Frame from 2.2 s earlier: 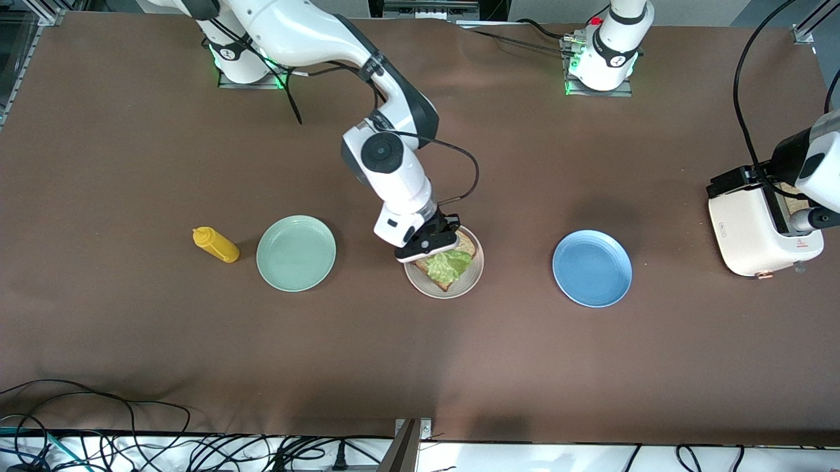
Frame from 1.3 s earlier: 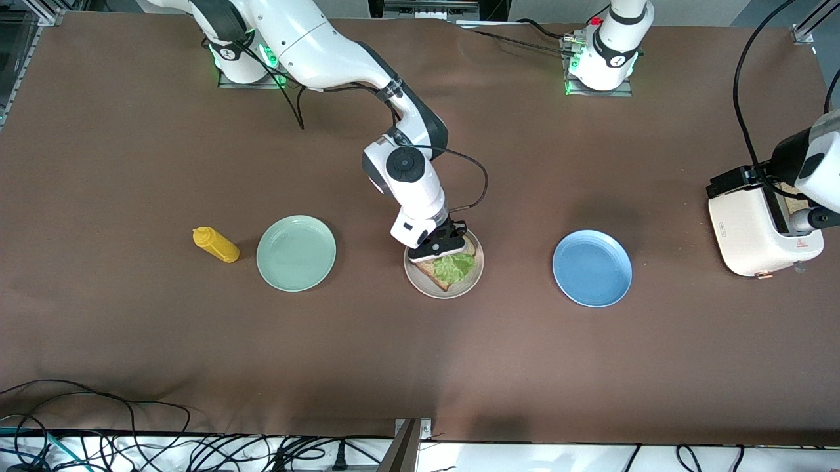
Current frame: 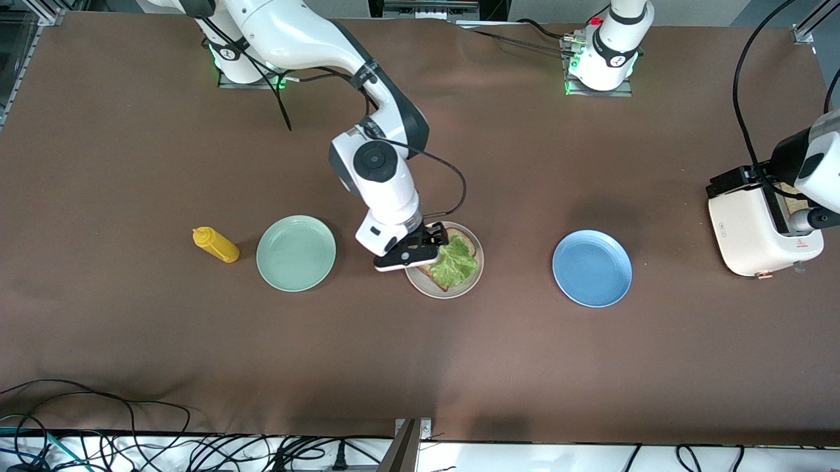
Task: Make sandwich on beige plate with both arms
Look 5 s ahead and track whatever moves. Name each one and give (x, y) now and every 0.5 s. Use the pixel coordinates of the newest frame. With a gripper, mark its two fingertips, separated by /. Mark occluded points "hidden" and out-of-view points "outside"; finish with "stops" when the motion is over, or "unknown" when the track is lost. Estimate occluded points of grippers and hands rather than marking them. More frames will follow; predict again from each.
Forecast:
robot's left gripper: (709, 192)/(759, 182) (712, 192)/(761, 182) (737, 204)/(784, 190) (757, 204)/(803, 191) (814, 190)/outside (837, 187)/outside (828, 204)/outside (809, 197)/outside (794, 192)/(829, 181) (793, 188)/(811, 183) (802, 184)/(807, 183)
robot's right gripper: (396, 258)/(433, 252) (352, 260)/(391, 247) (295, 255)/(329, 230) (221, 244)/(247, 210) (163, 231)/(176, 192) (161, 229)/(165, 191) (186, 245)/(188, 209) (203, 258)/(204, 223) (215, 266)/(216, 231) (221, 266)/(222, 232) (233, 264)/(234, 237)

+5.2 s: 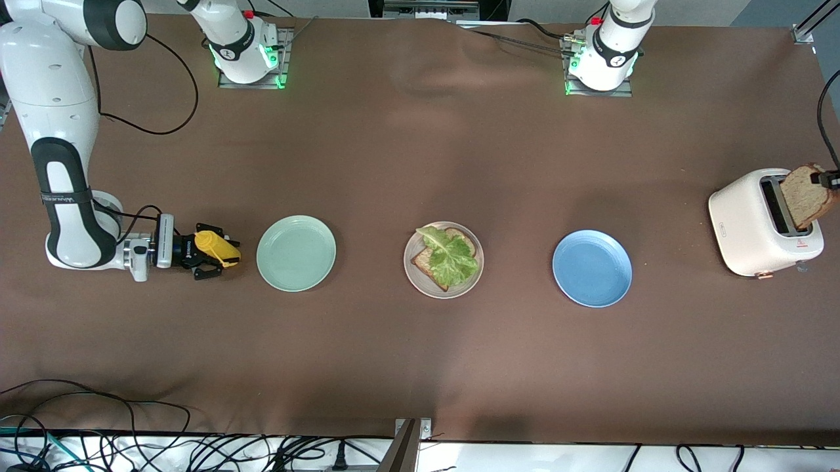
yellow mustard bottle: (217, 246) (236, 247) (256, 248) (300, 240) (346, 227) (375, 220) (392, 217) (396, 220) (392, 228) (374, 249) (362, 259)
toasted bread slice: (805, 197) (813, 183) (821, 169) (821, 161) (818, 161) (815, 162) (812, 162) (808, 164) (804, 166) (797, 167) (768, 170)
robot's left gripper: (813, 179)/(819, 177) outside outside outside outside outside (836, 134)/outside (829, 138)/(833, 137) (826, 139)/(831, 138) (818, 140)/(822, 140) (795, 141)/(798, 140)
robot's right gripper: (238, 260)/(239, 243) (243, 268)/(243, 261) (254, 261)/(254, 256) (295, 246)/(296, 241) (330, 232)/(332, 227) (359, 222)/(360, 218) (367, 226)/(367, 222) (373, 230)/(373, 226) (365, 237)/(365, 233) (355, 256)/(355, 252) (341, 266)/(342, 261)

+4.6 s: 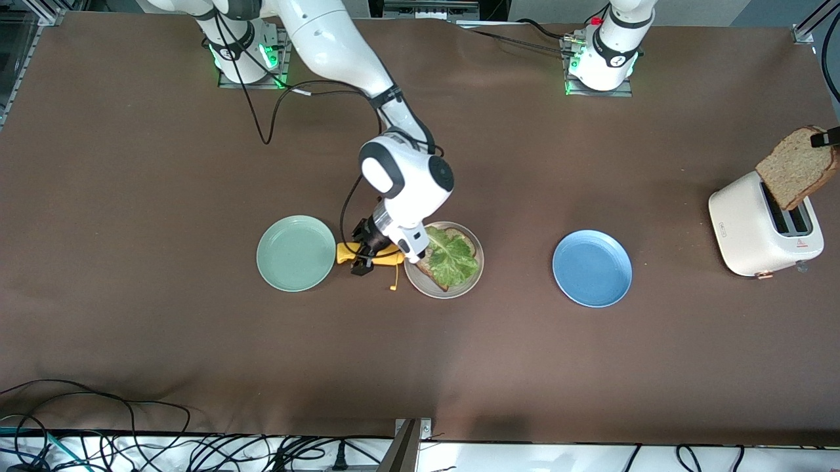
yellow mustard bottle: (369, 256) (361, 259) (344, 260) (284, 264) (225, 252) (217, 244) stops
toasted bread slice: (795, 168) (756, 171) (701, 177) (619, 193) (528, 229) (465, 249) (444, 269) (440, 264) stops
robot's left gripper: (814, 141)/(818, 140) (783, 143)/(787, 142) (718, 149)/(721, 147) (621, 173)/(624, 171) (528, 212)/(531, 210) (460, 231)/(462, 229) (441, 251)/(442, 249) (438, 249)/(441, 247) (430, 239)/(432, 237) stops
robot's right gripper: (347, 264)/(348, 260) (341, 264)/(342, 259) (330, 263)/(332, 258) (283, 266)/(283, 260) (243, 254)/(243, 249) (241, 245)/(240, 240) (252, 244)/(251, 240) (246, 254)/(242, 237) (221, 267)/(215, 234) (174, 278)/(172, 241) (152, 267)/(159, 227)

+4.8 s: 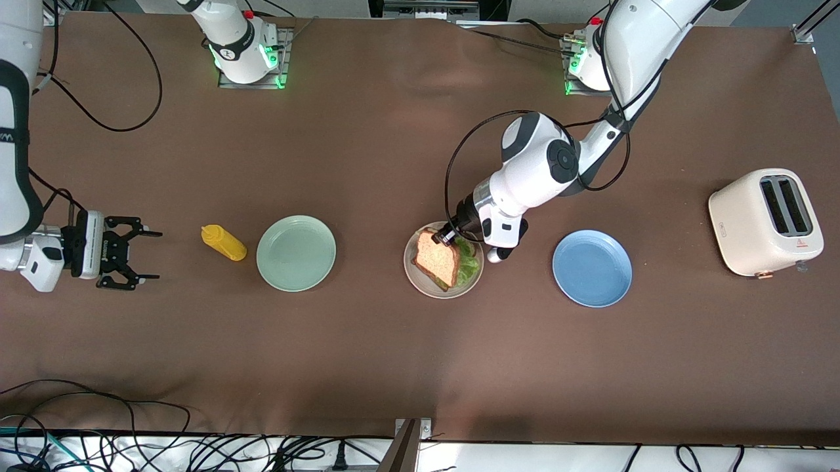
robot's left gripper: (432, 239)/(434, 237) (437, 235)/(438, 233) (440, 237)/(447, 230) (437, 242)/(455, 222) (444, 248)/(464, 225) (445, 239)/(468, 217) (456, 225)/(481, 204) (510, 228)/(540, 206) (597, 217)/(635, 198) (701, 209)/(751, 197) (772, 188)/(827, 176)
robot's right gripper: (156, 275)/(159, 236) (144, 247)/(162, 207) (150, 223)/(186, 193) (137, 201)/(185, 187) (117, 190)/(169, 183) (76, 184)/(128, 183) (77, 183)/(129, 181) (75, 183)/(128, 181) (64, 178)/(117, 177) stops

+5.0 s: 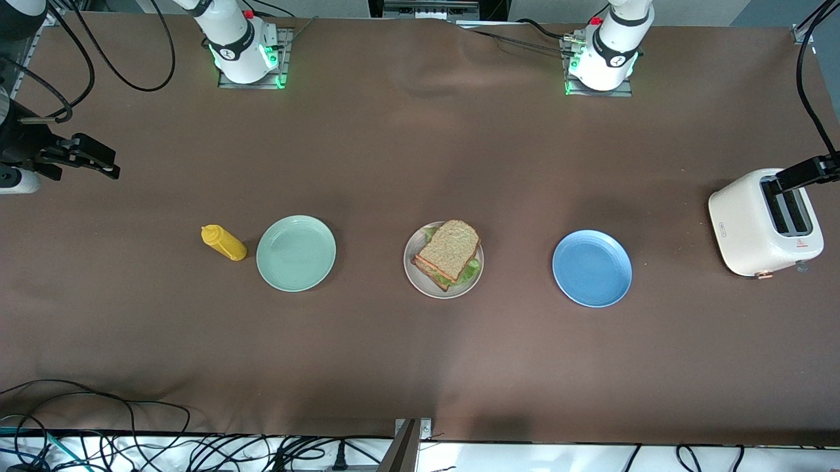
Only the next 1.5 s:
robot's left gripper: (772, 188)/(828, 176) (746, 190)/(798, 179) (733, 191)/(784, 182) (717, 197)/(766, 187)

